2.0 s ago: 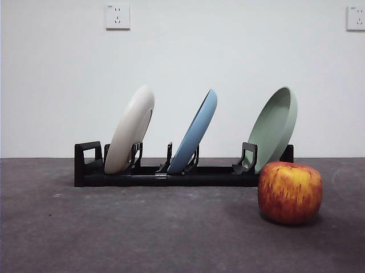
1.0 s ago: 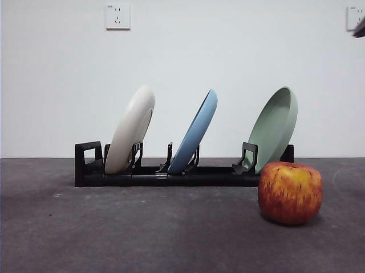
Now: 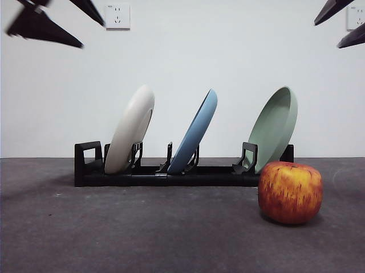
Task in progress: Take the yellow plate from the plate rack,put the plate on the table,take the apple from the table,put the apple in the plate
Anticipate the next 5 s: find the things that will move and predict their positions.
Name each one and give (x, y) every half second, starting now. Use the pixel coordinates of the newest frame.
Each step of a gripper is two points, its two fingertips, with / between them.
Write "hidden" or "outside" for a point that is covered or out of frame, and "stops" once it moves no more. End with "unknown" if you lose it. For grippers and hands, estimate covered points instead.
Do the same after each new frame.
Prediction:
pale cream plate: (130, 130) (130, 130) (131, 129) (121, 64) (84, 15) (125, 107) (135, 193) (135, 209) stops
red and yellow apple: (290, 193) (290, 193) (290, 193) (290, 193) (290, 193) (290, 193) (290, 193) (290, 193) (290, 193) (284, 181) (213, 142)
left gripper: (83, 47)/(105, 26) (122, 92)/(144, 79) (142, 91)/(150, 86) (144, 25)/(147, 24) outside (182, 107)/(187, 110) (182, 204)/(187, 209) (171, 79)/(199, 83) outside outside outside
right gripper: (315, 24)/(338, 47) (315, 24)/(338, 47) (315, 25)/(338, 47) (315, 25)/(338, 47) (316, 26)/(339, 48) (317, 28)/(340, 50) (318, 30)/(341, 52) (300, 32)/(336, 64) (263, 147)/(315, 150) (248, 197)/(308, 183) (181, 156)/(236, 149)

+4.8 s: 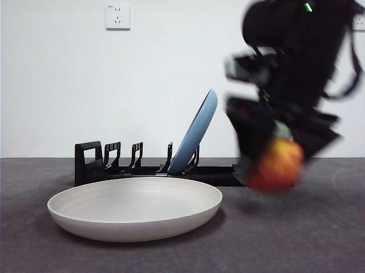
red and yellow apple: (275, 165) (140, 116) (140, 169) (140, 188) stops
left gripper: outside outside outside outside outside outside (36, 26)/(39, 21) (18, 40)/(22, 35) (8, 62)/(12, 56) outside outside
right gripper: (242, 181)/(299, 166) (110, 129)/(163, 129) (111, 186)/(163, 177) (106, 188)/(162, 177) (130, 89)/(177, 96) outside (327, 3)/(330, 7) (343, 19)/(346, 23) (352, 30)/(355, 35) stops

